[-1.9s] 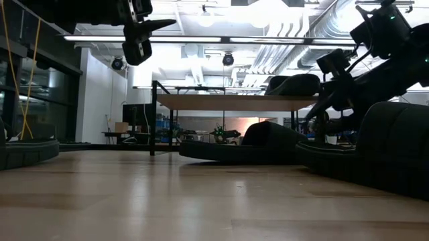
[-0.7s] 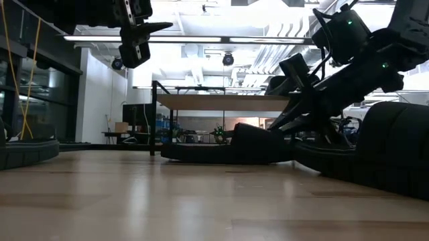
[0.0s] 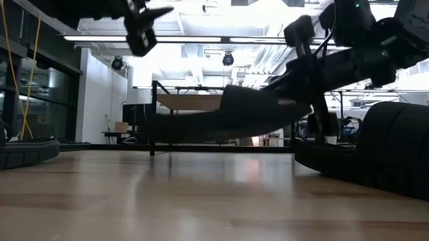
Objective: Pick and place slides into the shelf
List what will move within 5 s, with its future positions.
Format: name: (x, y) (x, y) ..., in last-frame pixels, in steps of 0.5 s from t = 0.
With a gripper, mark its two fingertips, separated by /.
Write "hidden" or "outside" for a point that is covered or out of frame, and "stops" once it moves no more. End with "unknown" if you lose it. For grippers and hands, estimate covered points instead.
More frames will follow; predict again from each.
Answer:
black slide sandal: (227, 117) (242, 52) (251, 13) hidden hidden hidden hidden hidden hidden hidden hidden
robot's left gripper: (176, 9)/outside outside outside outside outside outside outside outside outside stops
robot's right gripper: (262, 91)/(262, 91) (279, 33)/(279, 34) outside outside outside outside outside outside outside stops

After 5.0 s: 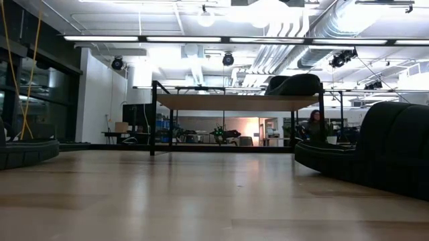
black slide sandal: hidden hidden (235, 1) (231, 3) (231, 9) (233, 20) (239, 37) (243, 52) (246, 61) (251, 66) (254, 67)
robot's left gripper: outside outside outside outside outside outside (249, 1)/(249, 5) (254, 23)/(254, 26) (257, 34)/(257, 37) (262, 44)/(262, 47) (264, 44)/(264, 47)
robot's right gripper: outside outside outside outside/(270, 8) outside outside outside outside outside stops

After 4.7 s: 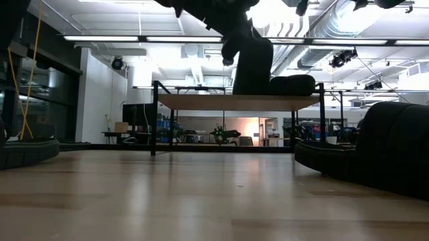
black slide sandal: (253, 68) (255, 66) (257, 63) (256, 68) (254, 72) (254, 77) (254, 81) (254, 85) stops
robot's left gripper: (264, 45)/(264, 48) (266, 44)/(266, 46) (272, 30)/(273, 36) (268, 45)/(269, 52) (263, 55)/(266, 62) (265, 54)/(267, 59) (263, 54)/(269, 60) (265, 55)/(271, 60) (241, 32)/(248, 37) (214, 2)/outside outside

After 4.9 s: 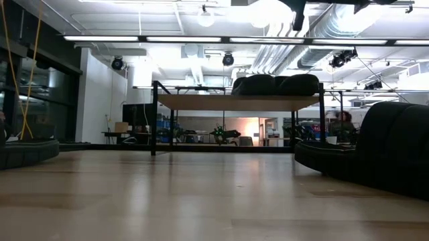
black slide sandal: (379, 153) (379, 153) (379, 153) (379, 153) (379, 153) (379, 153) (379, 153) (379, 153) (379, 153) (379, 153) (415, 153)
robot's right gripper: outside outside outside outside/(330, 4) outside/(376, 7) outside/(400, 26) (392, 43)/(383, 76) (390, 62)/(380, 94) (405, 63)/(393, 96) (420, 86)/(407, 119) outside

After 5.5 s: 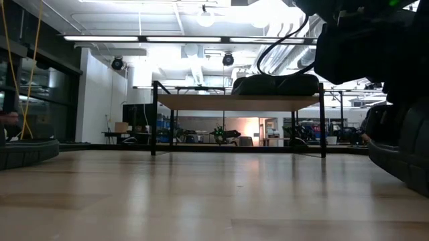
black slide sandal: (419, 152) (421, 142) (363, 68) (298, 11) (273, 11) (268, 31) (250, 40) (238, 46) (229, 32) (230, 7) (228, 2)
robot's right gripper: outside outside (393, 8)/(393, 8) outside outside (279, 12)/(279, 12) (258, 25)/(258, 25) (239, 37)/(239, 37) (237, 23)/(237, 23) outside outside

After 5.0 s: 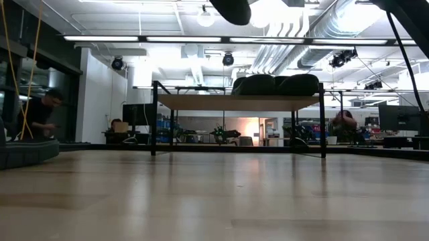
black slide sandal: (228, 2) (233, 1) (235, 1) (229, 2) (219, 5) (209, 7) (204, 11) (204, 16) (203, 21) (208, 36) (214, 48)
robot's left gripper: outside outside outside outside outside outside outside outside outside (206, 8)/(206, 10) (215, 29)/(214, 31)
robot's right gripper: outside outside outside outside outside outside outside/(213, 13) outside/(208, 5) outside outside outside

